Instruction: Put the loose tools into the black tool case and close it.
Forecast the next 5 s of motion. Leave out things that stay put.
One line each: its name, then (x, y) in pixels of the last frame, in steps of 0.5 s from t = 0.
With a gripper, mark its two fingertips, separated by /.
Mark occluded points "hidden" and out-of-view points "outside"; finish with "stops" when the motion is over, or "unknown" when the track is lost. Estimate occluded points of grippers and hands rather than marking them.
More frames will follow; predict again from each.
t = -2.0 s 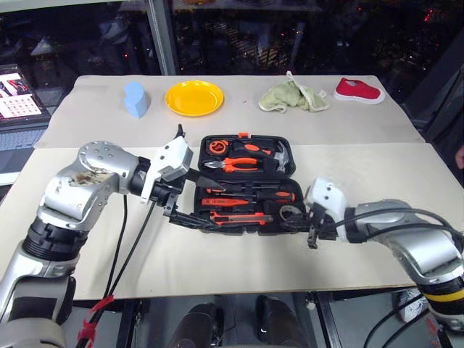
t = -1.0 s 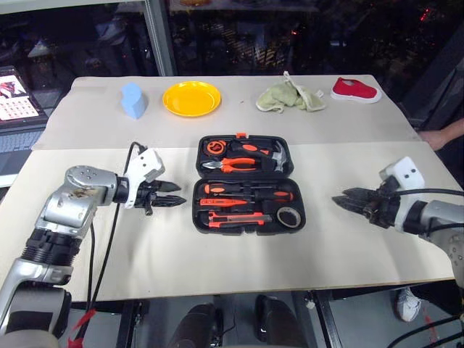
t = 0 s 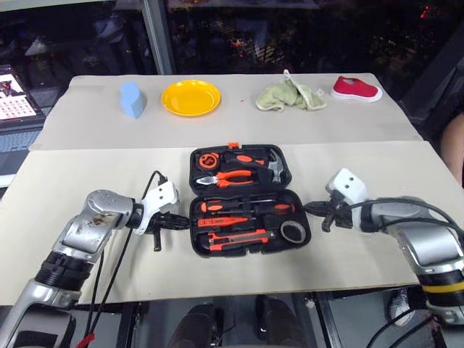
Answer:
black tool case: (246, 201) (244, 218) (249, 225) (246, 225) (245, 224) (243, 224) (243, 224) (244, 222) (248, 210) (252, 198) (254, 193)
black tape roll: (293, 232) (289, 260) (297, 262) (295, 262) (293, 262) (291, 262) (291, 262) (292, 260) (295, 250) (299, 240) (295, 241)
left gripper: (191, 221)/(191, 225) (184, 232)/(183, 236) (189, 244)/(188, 247) (187, 190)/(186, 192) (204, 192)/(196, 196) (205, 194)/(197, 198) (205, 193)/(196, 197) (206, 192)/(198, 196) (206, 183)/(200, 187) (205, 175)/(202, 178) (206, 169)/(204, 173)
right gripper: (304, 206)/(303, 209) (305, 238)/(304, 241) (316, 239)/(315, 241) (314, 184)/(295, 196) (297, 186)/(288, 193) (283, 194)/(285, 198) (283, 194)/(285, 198) (284, 192)/(286, 196) (292, 183)/(293, 186) (299, 173)/(300, 176) (304, 177)/(304, 180)

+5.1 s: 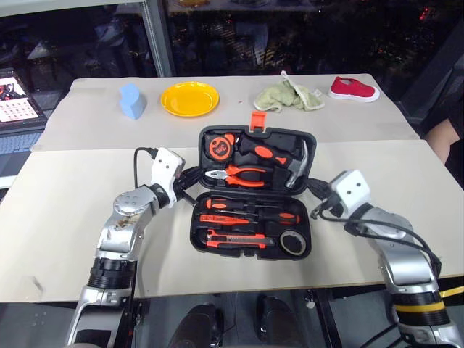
black tool case: (254, 194) (254, 196) (252, 204) (246, 219) (241, 242) (247, 242) (246, 235) (253, 226) (260, 218) stops
black tape roll: (293, 243) (292, 245) (286, 257) (282, 260) hidden hidden hidden hidden hidden hidden hidden
left gripper: (206, 169)/(204, 173) (207, 169)/(204, 173) (206, 175)/(202, 178) (194, 184)/(195, 188) (165, 191)/(184, 208) (186, 181)/(193, 194) (208, 191)/(207, 194) (233, 204)/(232, 207) (259, 217)/(257, 221) (266, 213)/(264, 216) (267, 211)/(265, 214)
right gripper: (304, 179)/(304, 183) (308, 183)/(307, 187) (310, 198)/(307, 202) (309, 217)/(305, 223) (313, 265)/(306, 283) (291, 307)/(291, 311) (261, 280)/(260, 283) (284, 272)/(283, 274) (307, 263)/(306, 266) (304, 254)/(304, 256) (300, 245)/(300, 247)

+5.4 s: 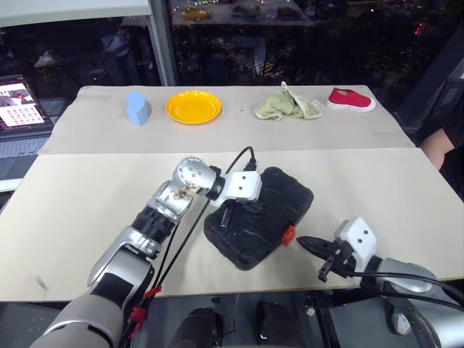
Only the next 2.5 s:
left gripper: (268, 210)/(266, 212) (269, 208)/(267, 210) (270, 205)/(268, 208) (271, 204)/(269, 207) (260, 202)/(258, 208) (216, 194)/(213, 215)
right gripper: (297, 238)/(297, 240) (297, 242)/(297, 245) (291, 244)/(291, 246) (284, 238)/(284, 240) (298, 232)/(296, 238) (339, 223)/(331, 245)

